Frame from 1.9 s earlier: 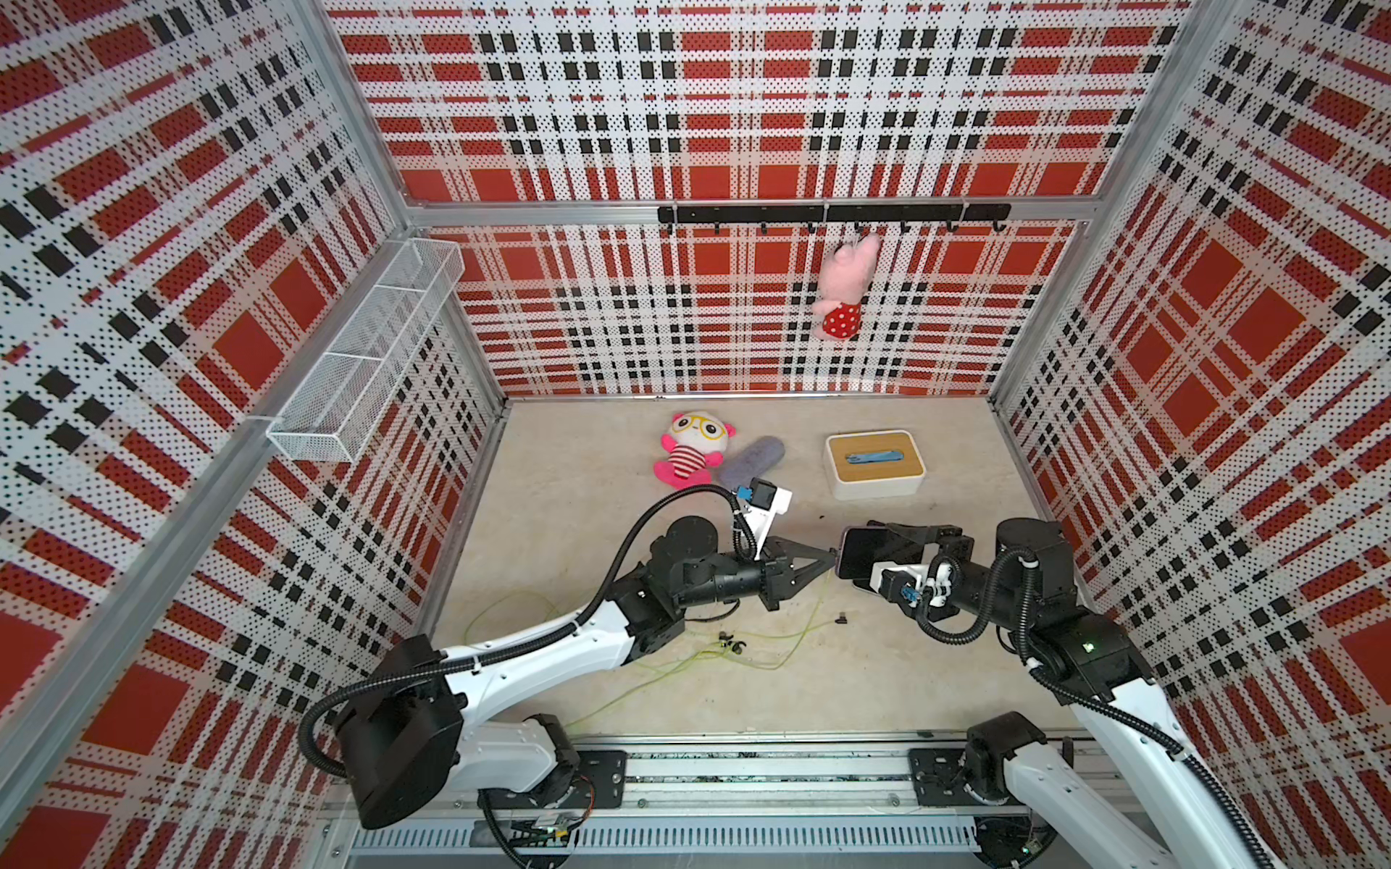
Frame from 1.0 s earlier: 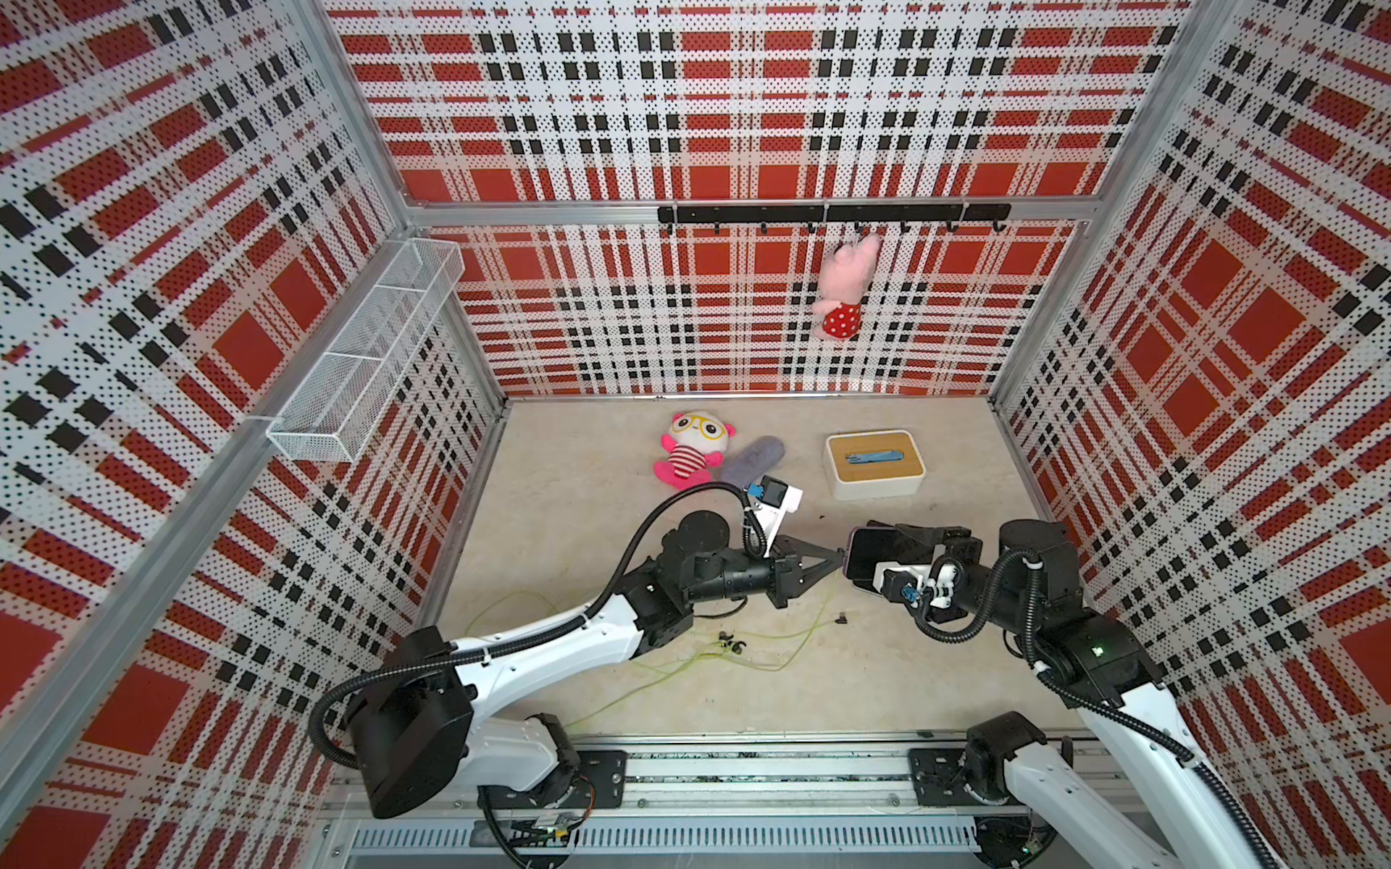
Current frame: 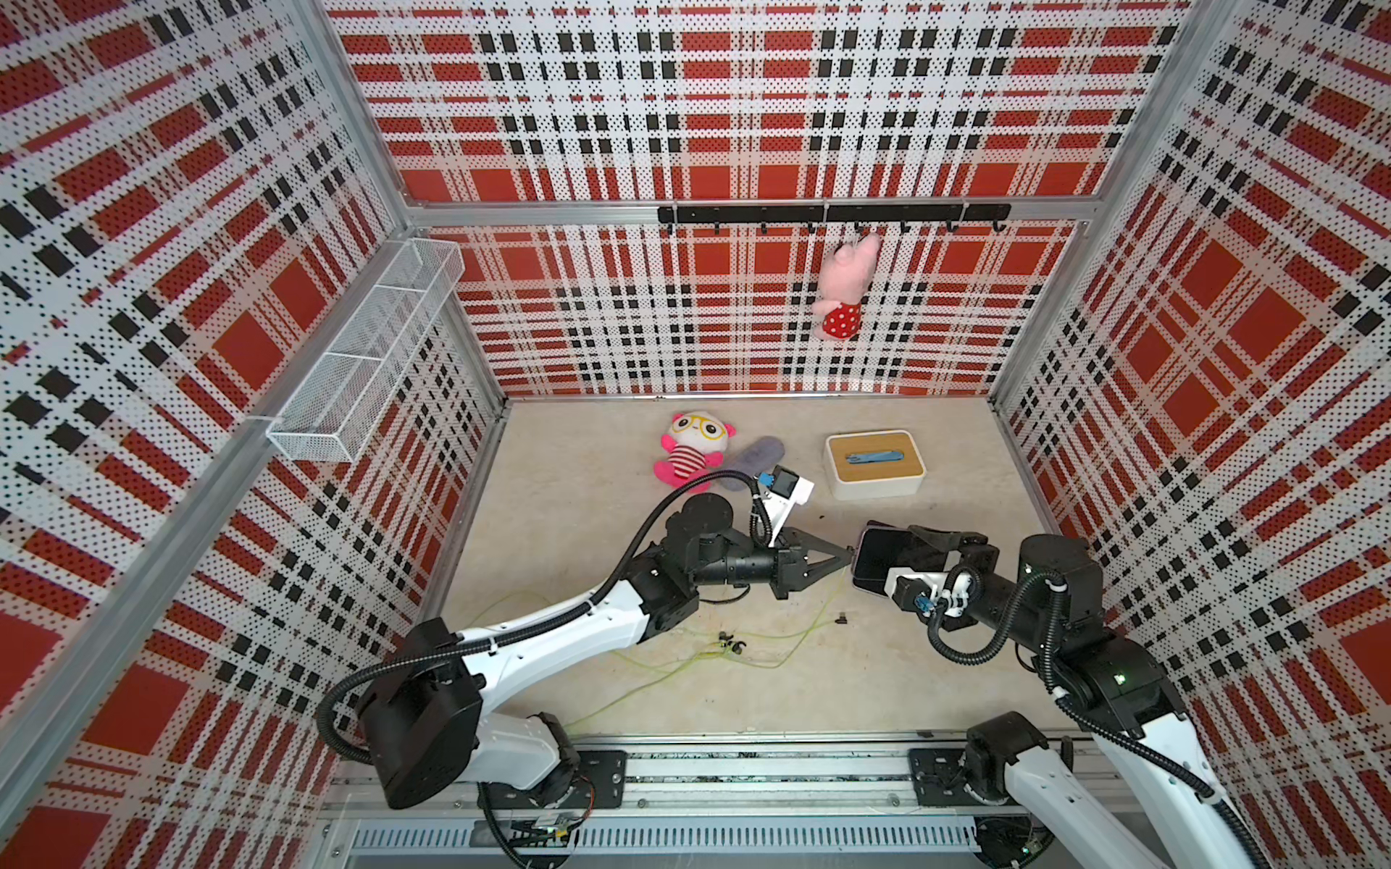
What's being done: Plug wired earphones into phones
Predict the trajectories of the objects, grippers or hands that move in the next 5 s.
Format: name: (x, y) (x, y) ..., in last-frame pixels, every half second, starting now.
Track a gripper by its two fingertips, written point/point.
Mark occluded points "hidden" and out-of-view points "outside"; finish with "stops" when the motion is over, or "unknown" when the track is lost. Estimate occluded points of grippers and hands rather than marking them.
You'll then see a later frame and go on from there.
black phone with light edge: (900, 563) (898, 563) (893, 568) (891, 608) (905, 643) stops
robot's left gripper: (848, 556)/(850, 558) (846, 557)/(847, 559) (828, 549)/(844, 564) (747, 507)/(780, 525) (735, 515)/(762, 535) (743, 531)/(764, 550) (787, 546)/(803, 565) (822, 577)/(833, 596) (834, 605)/(840, 623) (832, 619)/(836, 633) (837, 627)/(838, 629)
robot's right gripper: (898, 577)/(911, 529) (889, 577)/(904, 527) (889, 588)/(900, 538) (893, 633)/(895, 586) (911, 673)/(910, 628) (918, 678)/(915, 627) (918, 634)/(927, 576) (964, 493)/(1034, 490) (974, 528)/(1033, 550) (964, 536)/(1019, 557) (963, 540)/(1016, 560)

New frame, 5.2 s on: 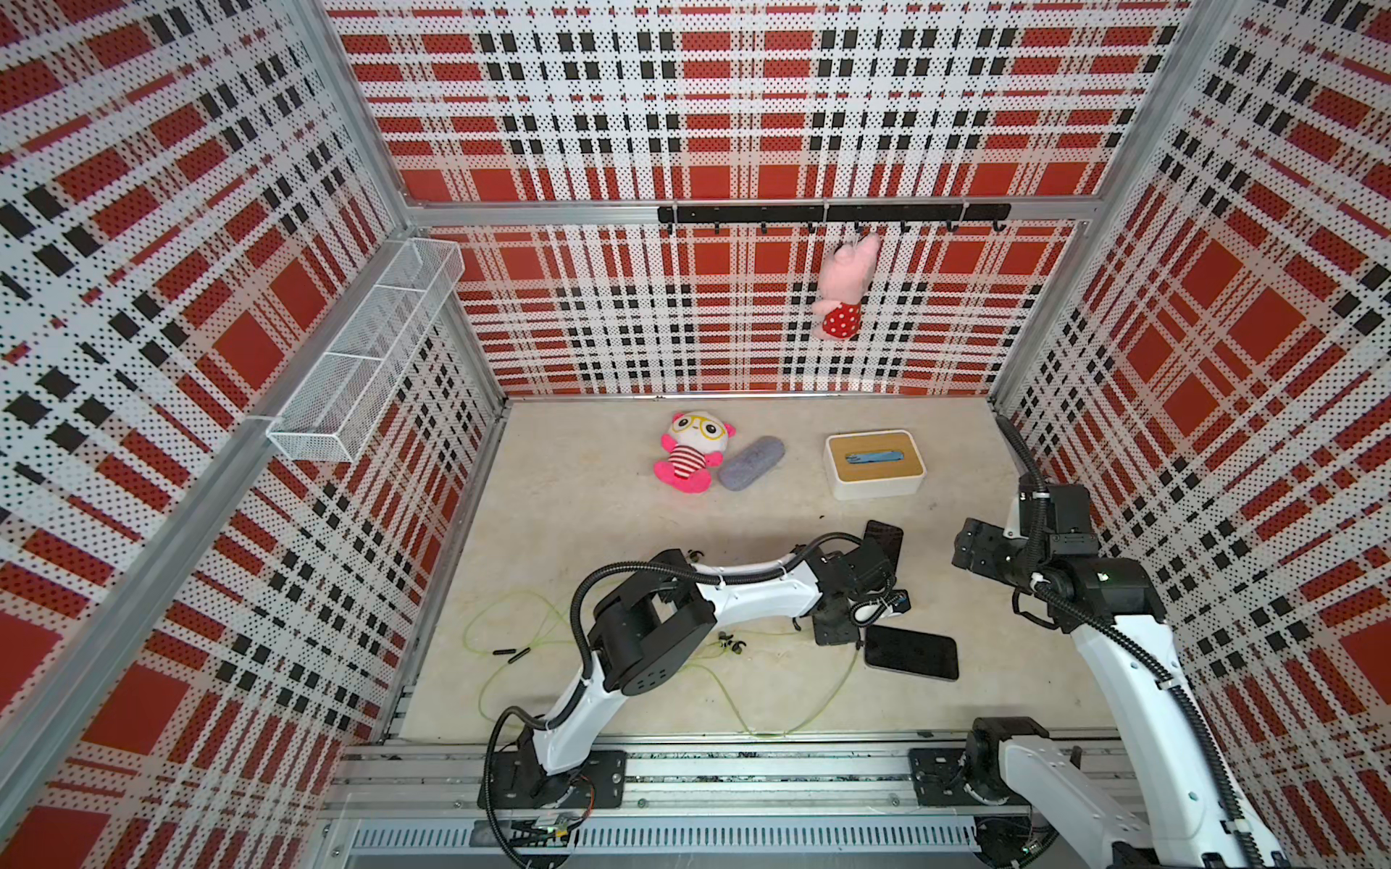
robot's left gripper: (837, 624)/(837, 626) (824, 579)/(824, 580) (831, 600)/(837, 618) (830, 603)/(834, 620) (833, 622)/(834, 627) (833, 621)/(833, 622) (818, 570)/(819, 571) stops
robot's right gripper: (962, 539)/(1015, 558) (946, 510)/(1002, 506) (961, 511)/(1021, 498) (966, 525)/(1026, 512) (965, 527)/(1025, 514) (965, 527)/(1025, 511) (942, 532)/(991, 497) (886, 552)/(907, 504) (847, 562)/(852, 517) (824, 556)/(826, 518) (822, 568)/(820, 539)

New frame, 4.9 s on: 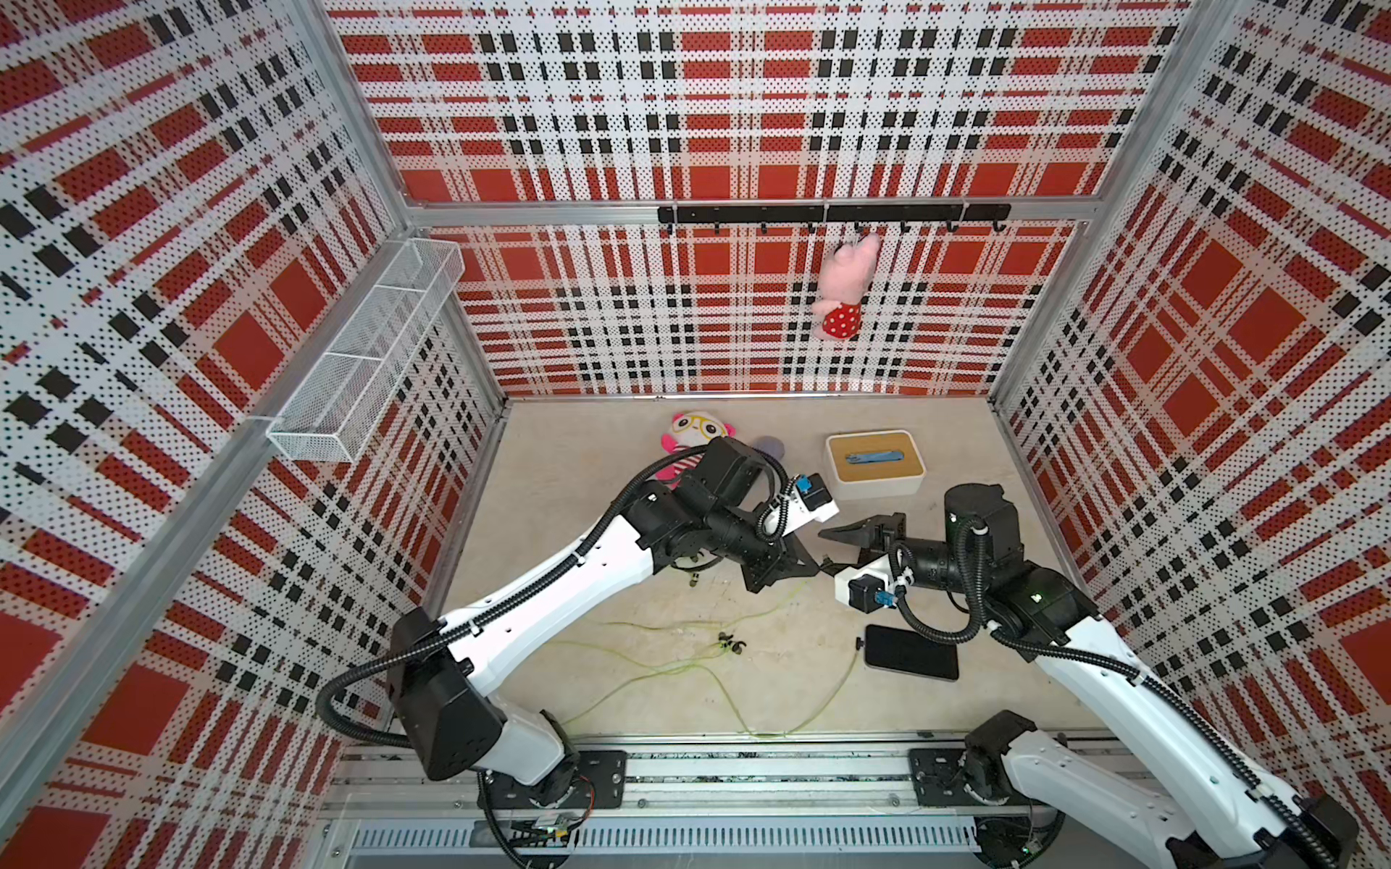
robot's left gripper: (815, 570)/(816, 571) (816, 567)/(817, 568) (802, 529)/(814, 555) (812, 538)/(821, 565) (822, 555)/(827, 578) (828, 573)/(828, 574) (828, 567)/(830, 581) (830, 568)/(832, 581) (830, 570)/(832, 579) (831, 576)/(831, 577) (789, 552)/(790, 552)
robot's right gripper: (822, 566)/(820, 534) (820, 562)/(820, 558) (825, 562)/(826, 556) (831, 575)/(831, 570) (830, 575)/(830, 570) (830, 575)/(830, 570) (830, 576)/(830, 571) (831, 577)/(832, 572) (832, 578)/(832, 573) (832, 578)/(833, 573) (839, 587)/(856, 516)

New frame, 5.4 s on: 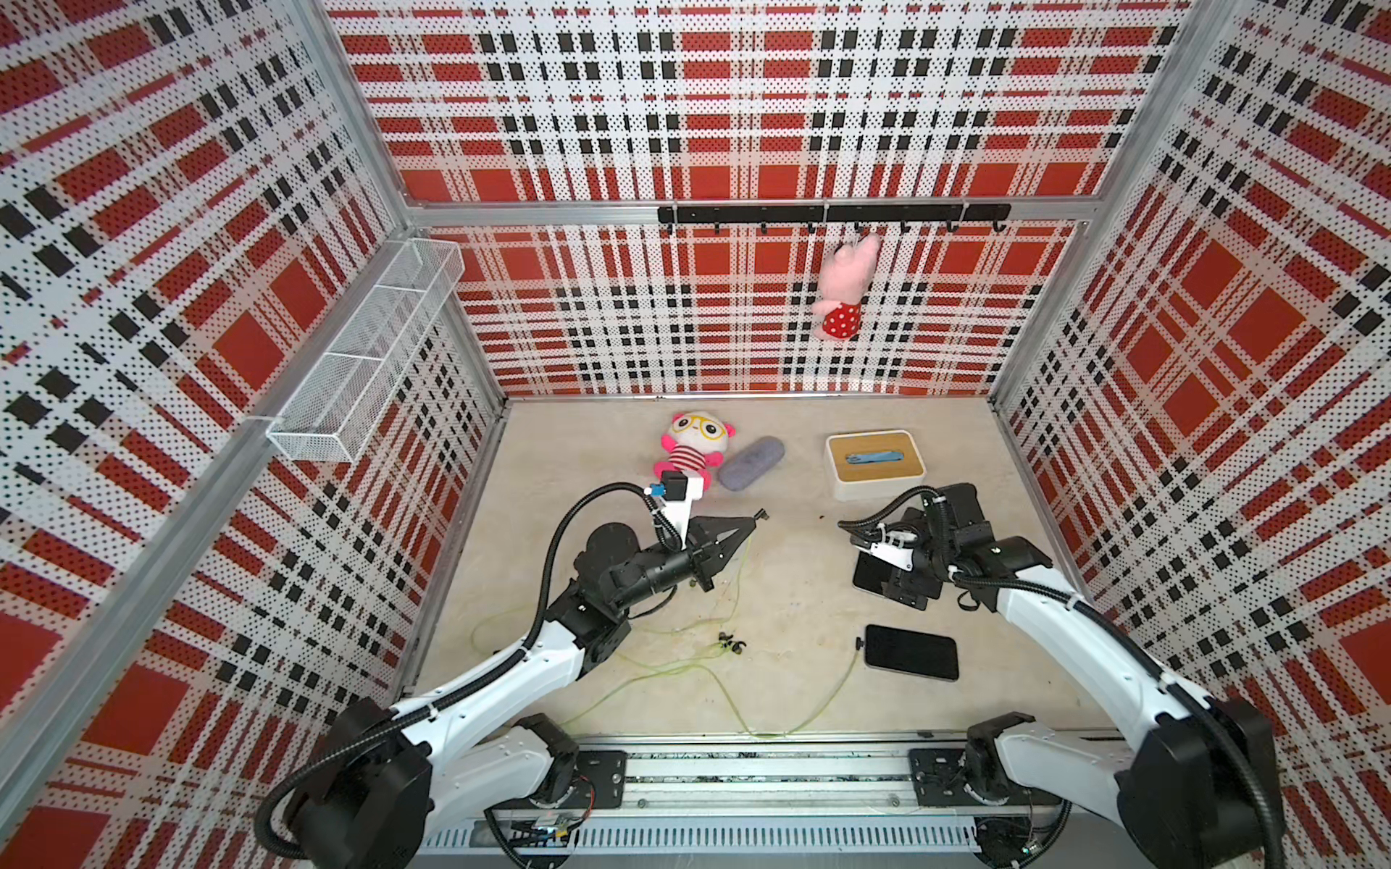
black phone: (878, 556) (878, 556) (861, 545) (863, 541) (863, 537) (863, 539) (874, 489) (877, 501) (881, 513) (885, 526) (884, 526)
green wired earphones: (639, 615) (636, 615) (635, 615) (635, 615) (637, 617) (637, 615) (648, 604) (655, 600) (662, 595) stops
robot's left gripper: (753, 523)/(753, 523) (746, 517)/(746, 517) (736, 516)/(737, 517) (736, 521)/(736, 521) (746, 533)/(746, 533) (746, 526)/(746, 526) (787, 493)/(788, 494) (826, 502)/(827, 503) (834, 509)/(834, 509) stops
robot's right gripper: (886, 583)/(901, 527) (908, 587)/(914, 535) (860, 574)/(856, 523) (866, 568)/(861, 522) (865, 559)/(857, 519) (859, 559)/(855, 528) (855, 505)/(875, 466) (856, 519)/(887, 480) (856, 533)/(885, 491) stops

